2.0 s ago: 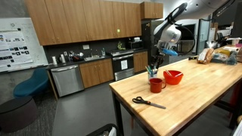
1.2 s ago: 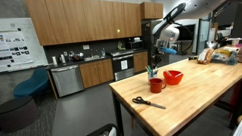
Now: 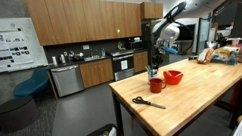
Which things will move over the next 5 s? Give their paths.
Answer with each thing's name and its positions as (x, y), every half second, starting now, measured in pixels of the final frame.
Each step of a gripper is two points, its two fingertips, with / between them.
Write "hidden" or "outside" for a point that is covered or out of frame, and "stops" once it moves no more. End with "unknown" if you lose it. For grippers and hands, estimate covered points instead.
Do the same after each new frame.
white marker with blue cap: (154, 73) (154, 70) (155, 66) (162, 60) (167, 60) (170, 66) (170, 70) (168, 72) stops
gripper: (157, 70)/(154, 70) (156, 68)/(155, 68) (156, 61)/(156, 61) (164, 53)/(163, 53) (170, 53)/(170, 53) (173, 61)/(172, 60) (173, 66)/(172, 66) (172, 66)/(168, 65) (167, 65)/(160, 64) (163, 66)/(156, 65) (161, 70)/(154, 70)

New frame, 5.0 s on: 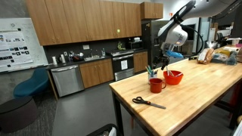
dark pen: (154, 75) (154, 75) (154, 75) (154, 75) (154, 75) (154, 75) (154, 75) (154, 75) (153, 75) (154, 71) (154, 67)
gripper: (161, 70)/(154, 70) (161, 70)/(153, 69) (163, 71)/(155, 70) (163, 73)/(155, 73) (162, 71)/(155, 72) (162, 73)/(156, 74) (159, 74)/(157, 74) (160, 72)/(154, 74) (158, 72)/(154, 73) (156, 71)/(155, 72) (158, 62)/(157, 62)

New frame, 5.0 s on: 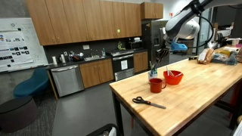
dark pen: (154, 67) (161, 63) (167, 62) (170, 68) (173, 74) (175, 77) stops
gripper: (158, 62)/(157, 62) (166, 57)/(164, 57) (172, 57)/(170, 56) (174, 64)/(172, 64) (176, 69)/(174, 69) (176, 68)/(171, 68) (170, 66)/(163, 67) (164, 66)/(157, 66) (161, 66)/(153, 66) (161, 67)/(154, 67) (159, 70)/(156, 70)

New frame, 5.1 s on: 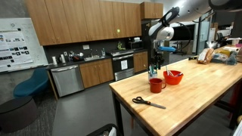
teal marker: (153, 72) (153, 72) (153, 72) (153, 72) (153, 72) (153, 72) (153, 72) (154, 72) (154, 72) (154, 72) (155, 67)
gripper: (159, 70)/(156, 70) (161, 70)/(154, 70) (160, 70)/(155, 70) (158, 71)/(157, 71) (157, 70)/(157, 70) (159, 69)/(154, 69) (159, 67)/(152, 68) (158, 67)/(152, 67) (156, 68)/(153, 69) (155, 68)/(154, 68) (155, 65)/(154, 65)

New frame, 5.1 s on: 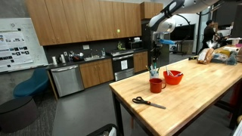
teal marker: (155, 66) (157, 60) (161, 59) (165, 63) (165, 65) (165, 66) (165, 63) (167, 63) (168, 66) (169, 70) (169, 72)
gripper: (155, 63)/(154, 63) (157, 54)/(156, 54) (162, 51)/(161, 51) (165, 56)/(165, 56) (166, 59)/(165, 59) (166, 59)/(165, 59) (166, 57)/(165, 57) (168, 57)/(167, 57) (170, 59)/(169, 59) (170, 64)/(169, 64) (168, 63)/(164, 65)

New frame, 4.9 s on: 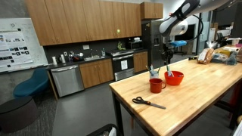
white marker with red cap: (153, 73) (153, 73) (153, 73) (153, 73) (153, 73) (154, 70) (155, 67) (157, 63) (160, 57) (162, 60) (164, 63)
gripper: (169, 64)/(166, 65) (165, 62)/(159, 64) (161, 63)/(155, 65) (157, 64)/(151, 66) (154, 66)/(151, 68) (152, 66)/(152, 66) (153, 63)/(152, 63) (155, 56)/(154, 56) (159, 50)/(158, 50) (161, 53)/(160, 53) (163, 56)/(162, 56)

